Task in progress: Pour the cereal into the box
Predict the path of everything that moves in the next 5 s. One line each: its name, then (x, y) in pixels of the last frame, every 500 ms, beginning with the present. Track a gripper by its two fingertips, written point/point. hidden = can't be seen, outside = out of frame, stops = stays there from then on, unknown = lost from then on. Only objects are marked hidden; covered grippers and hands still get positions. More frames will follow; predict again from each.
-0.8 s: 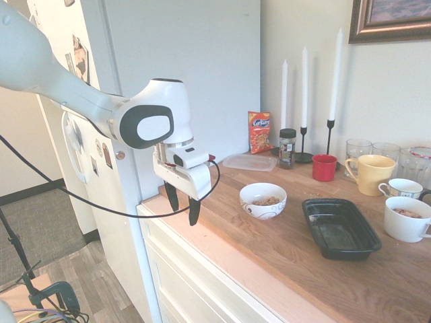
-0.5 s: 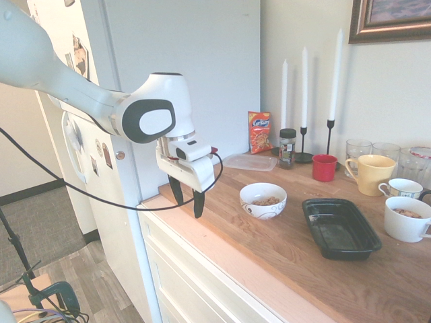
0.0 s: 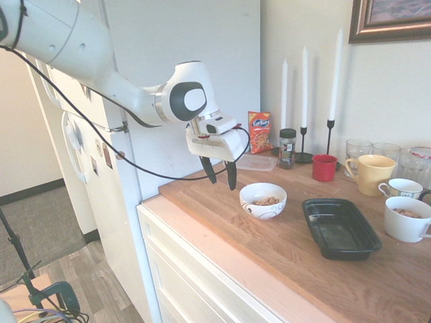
white patterned bowl: (263, 201) (263, 201) (263, 201) (264, 201) (267, 203) (270, 203) (275, 180) (298, 180) (307, 187) (315, 194) (318, 195)
ring-shaped cereal: (266, 203) (266, 203) (266, 203) (266, 203) (269, 205) (271, 205) (276, 184) (297, 188) (306, 195) (314, 202) (320, 210)
gripper: (234, 187)/(216, 182) (261, 185)/(245, 187) (268, 194)/(252, 196) (263, 198)/(253, 199) (261, 201)/(257, 201) (261, 198)/(259, 198) (269, 173)/(267, 173) (286, 170)/(284, 168) (299, 173)/(297, 171) (307, 174)/(305, 172) (314, 175)/(313, 172)

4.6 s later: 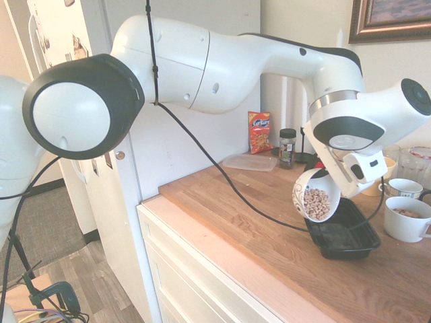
white patterned bowl: (317, 195) (319, 195) (321, 196) (323, 196) (322, 192) (322, 188) (302, 183) (282, 177) (266, 179) (254, 185) (242, 191)
ring-shaped cereal: (316, 204) (321, 212) (326, 220) (331, 227) (333, 231) (334, 233) stops
gripper: (309, 176)/(308, 174) (316, 175)/(315, 172) (318, 175)/(316, 172) (318, 174)/(316, 171) (318, 170)/(316, 167) (317, 167)/(316, 164) (301, 151)/(299, 148) (272, 164)/(269, 163) (244, 175)/(242, 175) (234, 185)/(233, 185) (233, 190)/(231, 190)

